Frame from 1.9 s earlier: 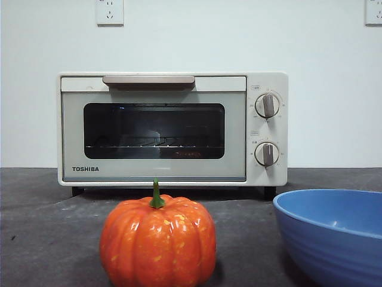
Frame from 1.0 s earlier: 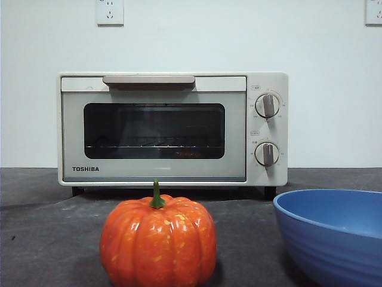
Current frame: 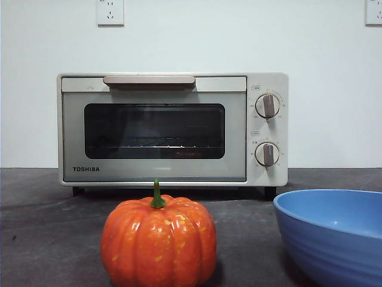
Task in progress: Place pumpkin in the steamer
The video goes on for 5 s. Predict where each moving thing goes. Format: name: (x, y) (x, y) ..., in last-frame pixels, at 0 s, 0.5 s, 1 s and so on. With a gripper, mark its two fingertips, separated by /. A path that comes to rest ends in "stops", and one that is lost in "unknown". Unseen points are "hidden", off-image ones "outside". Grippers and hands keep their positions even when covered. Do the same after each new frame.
orange pumpkin: (158, 242) (158, 242) (158, 242) (158, 242) (158, 242) (158, 242) (158, 242) (173, 185) (293, 113) (357, 199) (361, 218)
right gripper: outside outside outside outside (156, 65)/(221, 118) (104, 173)/(186, 181) (112, 265)/(195, 237) (138, 208)/(212, 188) (278, 129)/(325, 122) (360, 228)/(377, 209) (360, 259)/(381, 232)

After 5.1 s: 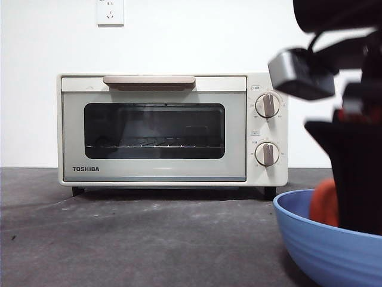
orange pumpkin: (359, 215) (363, 225) (357, 229) stops
toaster oven door: (154, 129) (154, 129) (154, 129) (154, 129) (154, 129) (150, 130) (146, 143) (141, 170) (141, 195) stops
left gripper: outside outside outside (141, 57)/(147, 53) (144, 77)/(150, 75) (145, 88)/(150, 85) (121, 125)/(128, 121) (102, 179)/(110, 175) (100, 187)/(107, 183) outside outside
right gripper: (357, 258)/(381, 230) (361, 155)/(381, 146) outside outside outside outside outside outside outside outside outside

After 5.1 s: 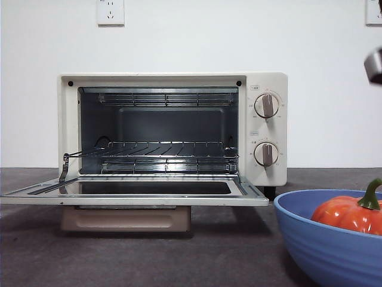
orange pumpkin: (357, 230) hidden hidden (182, 117) (182, 116) (179, 123) (181, 130) stops
blue bowl: (349, 238) (327, 204) (290, 146) (185, 121) (181, 120) (178, 126) (182, 132) stops
right gripper: outside (366, 189)/(371, 195) (340, 141)/(353, 147) (226, 129)/(228, 136) (213, 123)/(218, 129) (204, 125)/(215, 133) (201, 113)/(222, 124) (214, 66)/(240, 75) (236, 14)/(266, 23) outside outside

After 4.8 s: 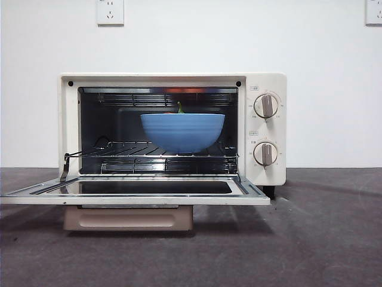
blue bowl: (182, 132) (182, 132) (182, 132) (184, 128) (185, 122) (185, 126) stops
toaster oven door: (141, 194) (141, 194) (141, 194) (142, 178) (148, 141) (153, 129) stops
left gripper: outside outside (1, 228)/(3, 224) (14, 211)/(20, 206) (46, 146)/(51, 141) (71, 74)/(75, 71) outside outside outside outside outside

